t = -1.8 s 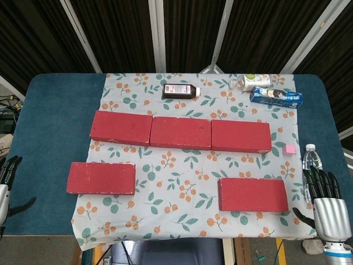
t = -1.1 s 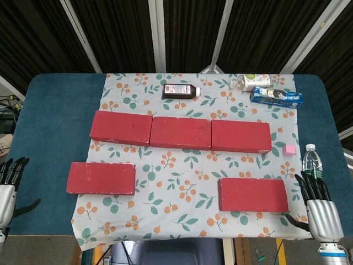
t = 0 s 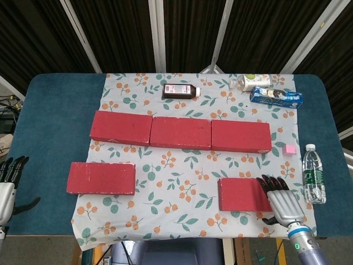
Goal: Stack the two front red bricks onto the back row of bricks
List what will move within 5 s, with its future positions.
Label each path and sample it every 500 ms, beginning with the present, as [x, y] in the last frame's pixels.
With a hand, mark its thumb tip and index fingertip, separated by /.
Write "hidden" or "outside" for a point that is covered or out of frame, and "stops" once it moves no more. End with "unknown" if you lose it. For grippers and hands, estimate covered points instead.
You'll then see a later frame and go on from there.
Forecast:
red brick: [253, 195] [253, 195] [253, 194] [253, 193] [253, 179] [243, 150] [220, 130] [208, 125] [209, 127] [211, 129] [211, 130]
left robot hand: [40, 198]/[28, 157] [38, 197]/[26, 157] [39, 197]/[28, 157] [41, 197]/[30, 157] [41, 194]/[29, 154] [39, 190]/[27, 151] [39, 187]/[27, 149] stops
right robot hand: [263, 220]/[257, 178] [252, 215]/[245, 176] [250, 213]/[243, 175] [248, 211]/[242, 174] [248, 198]/[242, 160] [236, 169]/[232, 131] [214, 147]/[211, 111] [202, 140]/[199, 106] [203, 142]/[200, 108] [205, 144]/[201, 109] [206, 144]/[202, 111]

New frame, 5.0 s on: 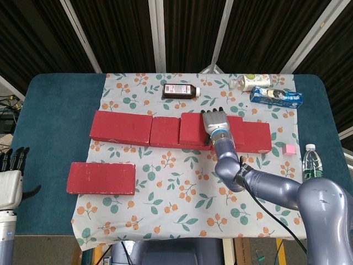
left robot hand: [40, 185]/[29, 148] [40, 185]/[29, 148] [40, 185]/[29, 148] [40, 185]/[29, 148] [39, 185]/[27, 148] [40, 185]/[28, 148] [48, 187]/[37, 149] [57, 191]/[52, 152] [61, 194]/[63, 154] [74, 194]/[83, 155] [90, 193]/[102, 156]
right robot hand: [206, 144]/[202, 111] [206, 145]/[202, 112] [207, 145]/[203, 112] [207, 146]/[204, 111] [206, 145]/[202, 110] [202, 144]/[195, 105] [234, 160]/[233, 116] [276, 192]/[286, 149] [296, 207]/[312, 167] [297, 206]/[315, 166] [298, 206]/[317, 165]

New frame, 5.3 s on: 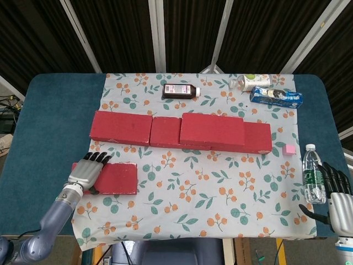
red brick: [103, 178] [103, 178] [103, 178] [103, 178] [103, 177] [109, 158] [121, 130] [135, 115] [138, 118] [144, 122] [147, 125]
left robot hand: [98, 193]/[111, 157] [97, 196]/[110, 160] [97, 195]/[109, 159] [97, 195]/[110, 160] [97, 194]/[109, 160] [103, 175]/[116, 140] [116, 147]/[128, 112] [129, 131]/[140, 97] [132, 132]/[145, 100] [137, 135]/[151, 105] [140, 137]/[154, 108]
right robot hand: [299, 205]/[318, 165] [298, 204]/[317, 165] [298, 204]/[318, 165] [299, 204]/[319, 165] [299, 203]/[319, 165] [301, 202]/[321, 164] [303, 201]/[323, 164] [304, 200]/[325, 164] [306, 199]/[327, 163] [306, 199]/[328, 162] [308, 199]/[330, 162]

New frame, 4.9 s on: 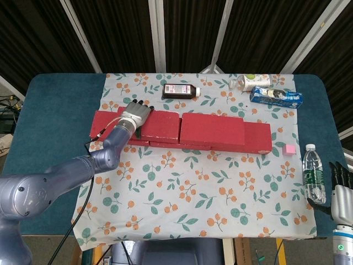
left robot hand: [140, 137]/[153, 108] [141, 137]/[156, 108] [141, 137]/[155, 108] [143, 138]/[157, 108] [143, 138]/[157, 108] [142, 138]/[157, 108] [142, 138]/[156, 107] [142, 138]/[155, 107] [136, 135]/[150, 103] [111, 136]/[123, 96] [60, 167]/[60, 125]
right robot hand: [308, 199]/[330, 162] [308, 199]/[331, 162] [309, 199]/[333, 162] [310, 199]/[333, 162] [310, 199]/[333, 162] [310, 199]/[333, 162] [310, 199]/[334, 163] [311, 199]/[334, 163] [310, 200]/[333, 163] [307, 200]/[329, 163] [301, 203]/[320, 164]

